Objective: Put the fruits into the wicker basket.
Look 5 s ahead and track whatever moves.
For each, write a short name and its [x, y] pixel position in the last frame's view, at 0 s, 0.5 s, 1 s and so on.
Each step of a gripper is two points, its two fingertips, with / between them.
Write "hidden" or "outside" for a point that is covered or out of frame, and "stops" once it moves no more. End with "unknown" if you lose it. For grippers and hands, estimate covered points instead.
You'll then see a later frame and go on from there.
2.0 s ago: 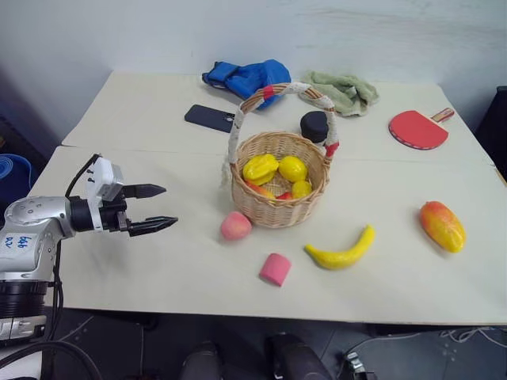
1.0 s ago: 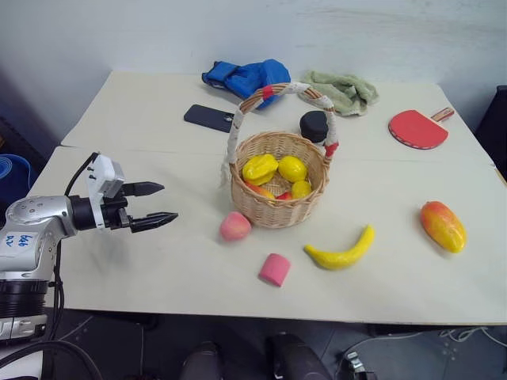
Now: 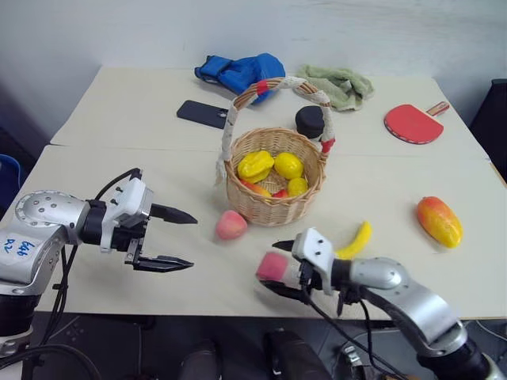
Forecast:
pink foam block: [272, 268] [276, 265] [470, 249] [469, 282] [469, 283] [473, 287] [471, 287] stops
pink peach: [231, 225] [231, 225] [237, 226] [234, 226] [234, 226] [237, 226] [253, 205] [274, 178] stops
yellow banana: [340, 251] [340, 251] [346, 254] [341, 253] [343, 253] [346, 254] [345, 254] [345, 254] [345, 254] [346, 254] [346, 213]
red and yellow mango: [440, 222] [440, 222] [448, 227] [442, 222] [443, 223] [449, 226] [447, 226] [447, 226] hidden [448, 225] [446, 223]
left gripper: [198, 222]/[194, 264] [204, 211]/[200, 255] [241, 207]/[236, 253] [242, 203]/[242, 246] [213, 209]/[224, 243] [241, 211]/[254, 239] [261, 191]/[270, 214] [281, 163]/[292, 188] [255, 158]/[260, 196] [256, 193]/[249, 239] [251, 186]/[247, 232]
right gripper: [272, 245]/[258, 281] [276, 253]/[265, 275] [461, 241]/[450, 248] [464, 275]/[455, 274] [446, 224]/[419, 256] [365, 212]/[354, 263] [360, 210]/[347, 258] [356, 207]/[341, 251] [370, 217]/[353, 256] [362, 228]/[360, 266] [344, 210]/[340, 243]

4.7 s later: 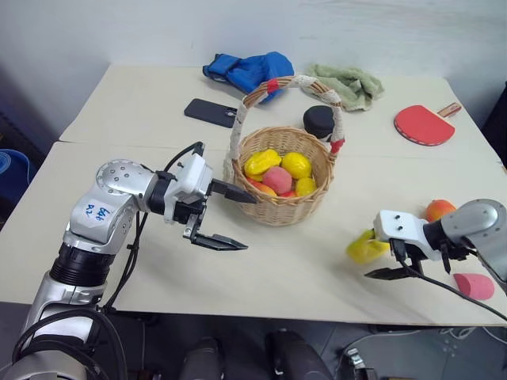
pink foam block: [474, 286] [469, 282] [464, 278] hidden hidden [469, 276] [469, 276] [468, 276] [468, 277] hidden hidden
yellow banana: [368, 248] [332, 190] [296, 131] [283, 137] [286, 152] [286, 161] [286, 162] [287, 163] [287, 162] [286, 161] [284, 160]
red and yellow mango: [448, 225] [444, 222] [439, 220] [441, 220] [444, 220] [444, 218] [444, 217] [444, 216] [339, 181] [286, 168] [259, 164]
wicker basket: [283, 169] [278, 169] [273, 168] [275, 164] [278, 162] [277, 160] [278, 162] [278, 163] [279, 162] [278, 161] [275, 159]
left gripper: [257, 201]/[249, 248] [248, 177]/[246, 222] [239, 152]/[243, 196] [247, 149]/[252, 194] [258, 150]/[261, 196] [270, 151]/[272, 198] [271, 153]/[274, 200] [273, 154]/[276, 203] [240, 146]/[249, 188] [234, 142]/[245, 184] [238, 138]/[249, 181]
right gripper: [365, 235]/[364, 275] [330, 193]/[324, 222] [295, 151]/[284, 168] [308, 145]/[294, 158] [348, 153]/[330, 169] [415, 175]/[386, 188] [425, 191]/[404, 200] [436, 207]/[421, 213] [336, 166]/[316, 184] [309, 138]/[287, 161] [313, 119]/[288, 139]

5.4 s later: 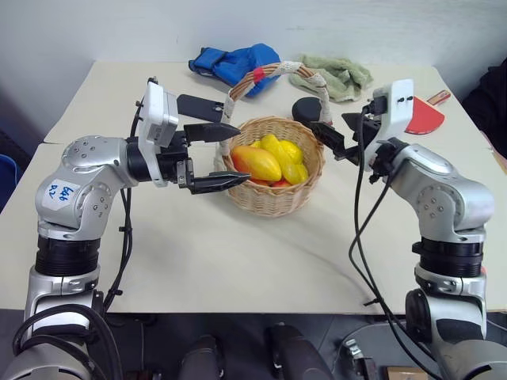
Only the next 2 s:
pink peach: hidden hidden [351, 175] [418, 193] [425, 194]
yellow banana: [282, 159] [281, 157] [369, 169] [440, 188] [448, 191]
red and yellow mango: [257, 163] [253, 149] [338, 157] [408, 172] [416, 173]
wicker basket: [273, 158] [272, 150] [363, 162] [429, 182] [437, 184]
left gripper: [242, 132]/[251, 176] [243, 131]/[253, 174] [268, 135]/[275, 182] [287, 139]/[290, 187] [288, 139]/[290, 187]
right gripper: [341, 116]/[310, 124] [331, 119]/[316, 123] [429, 143]/[416, 147] [500, 185]/[490, 191] [505, 191]/[497, 197]

